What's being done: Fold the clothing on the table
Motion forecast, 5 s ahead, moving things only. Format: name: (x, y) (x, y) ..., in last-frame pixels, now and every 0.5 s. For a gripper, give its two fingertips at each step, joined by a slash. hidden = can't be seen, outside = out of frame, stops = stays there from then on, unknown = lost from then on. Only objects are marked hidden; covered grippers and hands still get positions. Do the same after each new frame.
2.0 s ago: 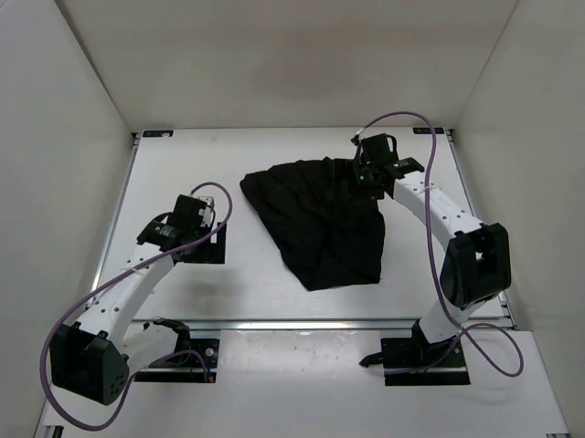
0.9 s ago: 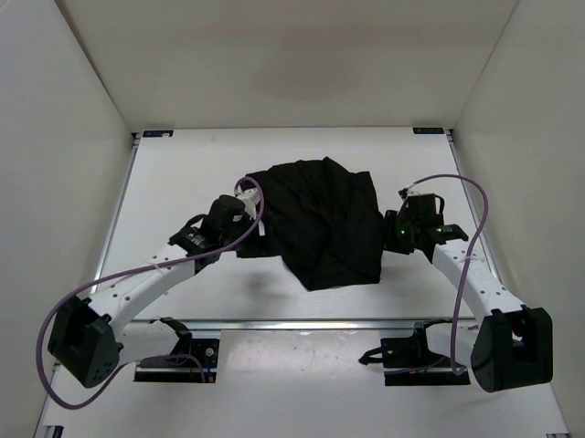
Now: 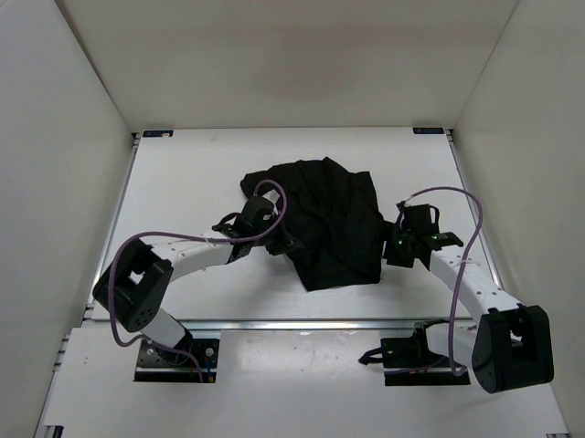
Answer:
black pleated skirt: (322, 217) (322, 217) (306, 210) (285, 191) (280, 172) (284, 186) (294, 196) (294, 196) (296, 197) (300, 210) (302, 220)
robot's left gripper: (304, 246)/(305, 245) (297, 250)/(298, 250) (259, 218)/(259, 217) (234, 167)/(235, 167) (239, 118)/(240, 118) (229, 240)/(246, 229) (230, 263)/(250, 251) (237, 249)/(249, 240) (243, 244)/(243, 244) (235, 239)/(235, 239) (240, 254)/(240, 254)
robot's right gripper: (368, 257)/(384, 260) (371, 277)/(376, 279) (380, 227)/(380, 227) (391, 162)/(391, 162) (354, 121)/(354, 121) (342, 232)/(348, 233) (349, 239)/(362, 244) (350, 245)/(361, 250) (352, 244)/(353, 244) (366, 234)/(366, 234) (365, 254)/(365, 254)

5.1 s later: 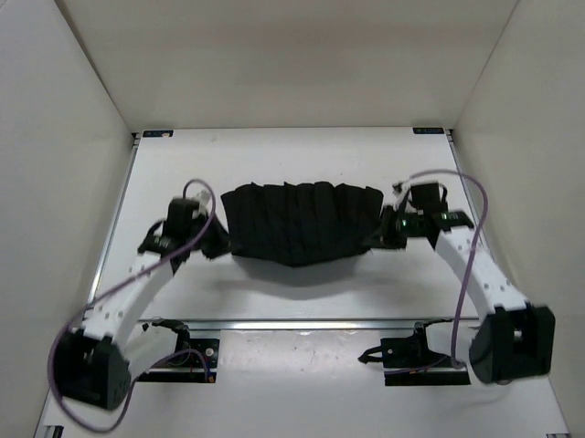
black pleated skirt: (302, 221) (303, 138) (296, 220) (302, 247) (307, 250) (311, 243) (314, 236) (314, 236) (314, 236) (310, 231) (302, 226)
robot's left gripper: (242, 244)/(242, 244) (229, 156)/(229, 156) (239, 273)/(239, 273) (236, 288)/(236, 288) (237, 262)/(237, 262) (248, 222)/(250, 220) (229, 217)/(245, 205) (227, 266)/(242, 253) (241, 263)/(244, 260) (254, 259)/(254, 259) (264, 252)/(264, 252)
robot's right gripper: (363, 243)/(363, 243) (375, 143)/(375, 143) (360, 262)/(360, 262) (370, 287)/(370, 287) (378, 270)/(379, 270) (374, 225)/(374, 226) (377, 211)/(393, 222) (377, 247)/(391, 258) (374, 249)/(386, 260) (389, 247)/(389, 247) (326, 210)/(326, 210)

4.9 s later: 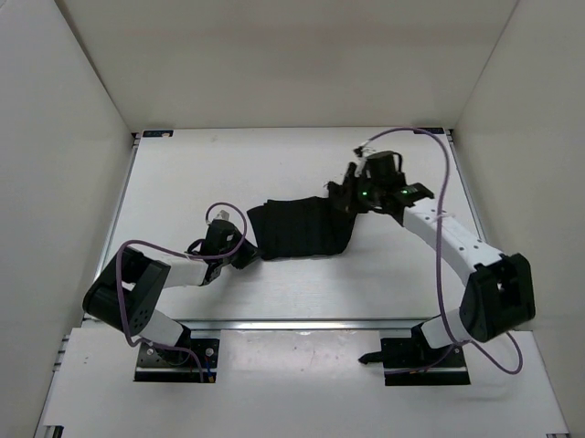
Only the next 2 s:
black pleated skirt: (303, 225) (296, 228) stops
robot's left gripper: (264, 252)/(264, 252) (264, 252)/(264, 252) (263, 252)/(263, 252) (248, 262)/(257, 250) (229, 259)/(239, 250)
robot's right gripper: (336, 207)/(336, 207) (289, 232)/(289, 232) (270, 251)/(271, 251) (267, 239)/(282, 230) (291, 235)/(293, 234)

